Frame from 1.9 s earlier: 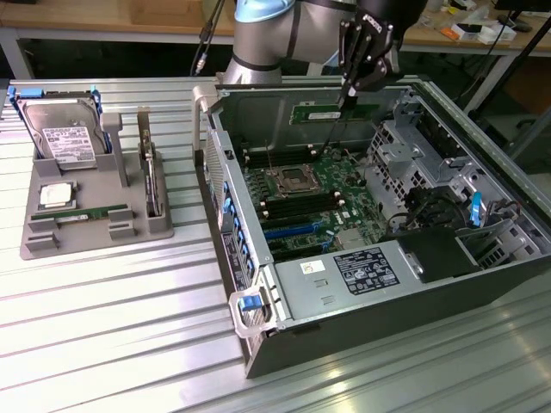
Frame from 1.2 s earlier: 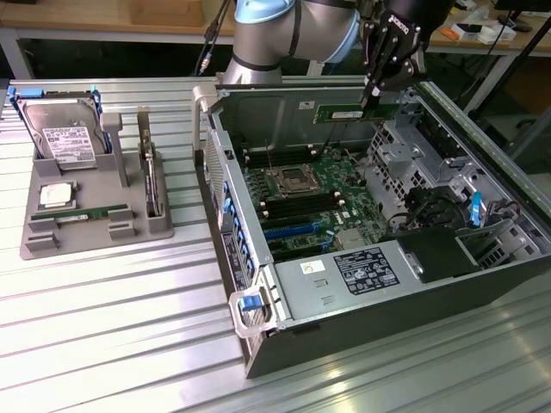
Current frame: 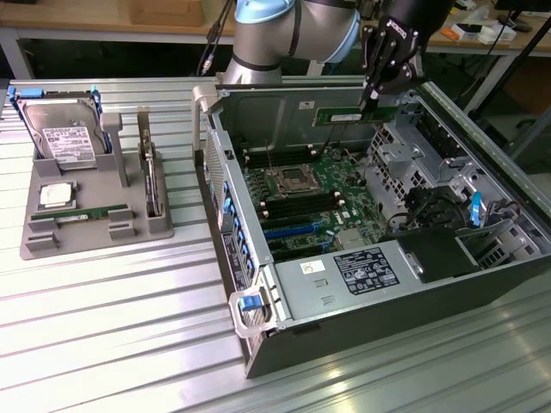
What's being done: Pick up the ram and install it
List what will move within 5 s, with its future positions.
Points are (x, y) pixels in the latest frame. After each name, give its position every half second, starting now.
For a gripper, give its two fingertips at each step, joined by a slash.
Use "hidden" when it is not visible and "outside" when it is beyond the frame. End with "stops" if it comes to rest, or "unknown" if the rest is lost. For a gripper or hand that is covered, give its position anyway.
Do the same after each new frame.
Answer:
green RAM stick: (355, 115) (354, 118) (353, 121) (352, 122) (352, 124) (351, 126) (350, 128) (349, 129) (348, 131) stops
gripper: (364, 107)/(365, 108) (363, 110)/(364, 111) (362, 112)/(363, 113) (361, 114)/(362, 115) (360, 116)/(361, 117) (360, 118)/(360, 118) (359, 119)/(360, 120) (358, 121)/(359, 122) (357, 123)/(358, 124) stops

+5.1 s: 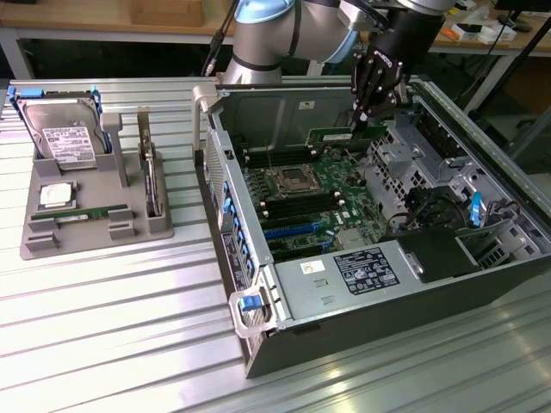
green RAM stick: (346, 135) (345, 137) (344, 139) (343, 140) (343, 142) (342, 143) (341, 145) (341, 146) (339, 148) stops
gripper: (355, 127)/(355, 128) (354, 128)/(354, 129) (353, 130)/(354, 131) (352, 131)/(353, 132) (351, 133)/(352, 133) (350, 134)/(351, 135) (350, 136)/(350, 137) (349, 137)/(349, 138) (348, 139)/(348, 140) stops

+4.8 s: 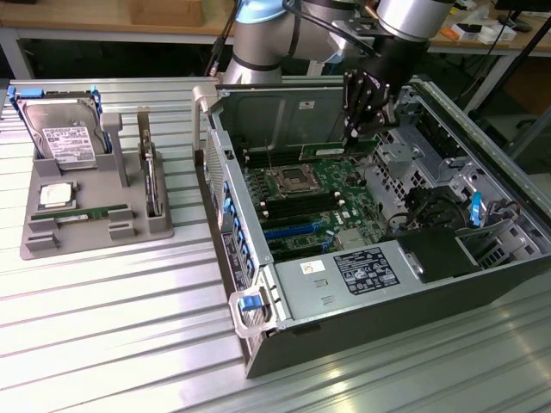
green RAM stick: (338, 151) (338, 152) (337, 153) (337, 154) (336, 155) (335, 157) (334, 158) (333, 160) stops
gripper: (347, 142)/(347, 143) (346, 143)/(347, 144) (345, 145)/(346, 145) (345, 146)/(345, 147) (344, 147)/(345, 148) (343, 149)/(344, 149) (343, 150)/(343, 151) (342, 152)/(342, 153) (341, 153)/(342, 154) stops

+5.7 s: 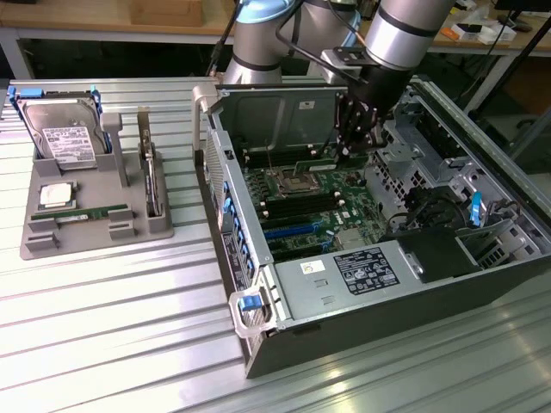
green RAM stick: (331, 166) (330, 168) (329, 169) (329, 171) (328, 172) (327, 173) (327, 175) (327, 178) (324, 182) (318, 187) (313, 191)
gripper: (339, 158)/(339, 159) (338, 160)/(338, 161) (337, 162)/(338, 162) (336, 163)/(337, 164) (336, 165)/(336, 165) (335, 166)/(335, 167) (334, 167)/(334, 168) (334, 170)/(334, 171) (330, 176)/(330, 177) (324, 180)/(324, 180) (321, 184)/(321, 185)

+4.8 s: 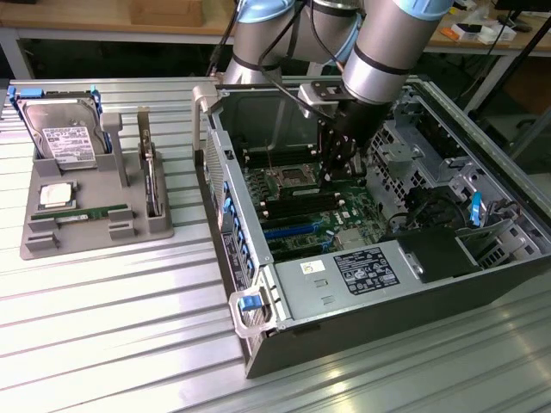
green RAM stick: (314, 190) (310, 194) (307, 198) (306, 201) (305, 203) stops
gripper: (322, 182)/(323, 183) (318, 187)/(318, 188) (315, 191)/(316, 191) (314, 193)/(315, 194) (314, 195)/(314, 196) stops

